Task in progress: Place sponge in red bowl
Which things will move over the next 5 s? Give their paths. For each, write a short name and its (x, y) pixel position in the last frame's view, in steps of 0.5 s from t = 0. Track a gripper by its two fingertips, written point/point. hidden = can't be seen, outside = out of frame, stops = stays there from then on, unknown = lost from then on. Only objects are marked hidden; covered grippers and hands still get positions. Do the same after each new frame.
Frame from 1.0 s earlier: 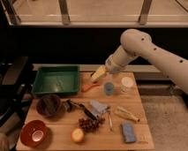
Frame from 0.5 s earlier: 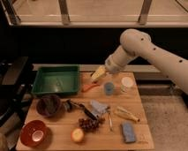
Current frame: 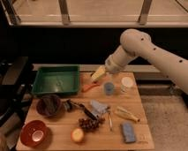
robot's right gripper: (94, 80)/(111, 80) (94, 80)/(111, 80) (94, 80)/(111, 80) (94, 80)/(111, 80) (101, 87)/(118, 88) (118, 105)/(135, 107) (117, 105)/(134, 107) (115, 117)/(134, 119) (121, 126)/(141, 129) (123, 128)/(143, 133) (121, 131)/(138, 135)

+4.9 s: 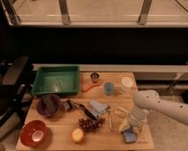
blue sponge: (128, 132) (132, 134) (128, 133) (115, 117) (107, 107) (102, 106) (89, 103) (84, 103) (77, 103) (57, 104) (36, 110)
robot's right gripper: (121, 130)/(140, 135) (126, 132)/(132, 134) (128, 132)/(129, 132) (116, 115)/(117, 115) (107, 106)/(108, 106) (106, 104)/(107, 104) (90, 100)/(92, 99) (84, 99)/(85, 99) (79, 99)/(80, 99) (56, 100)/(57, 99) (29, 109)/(39, 103)

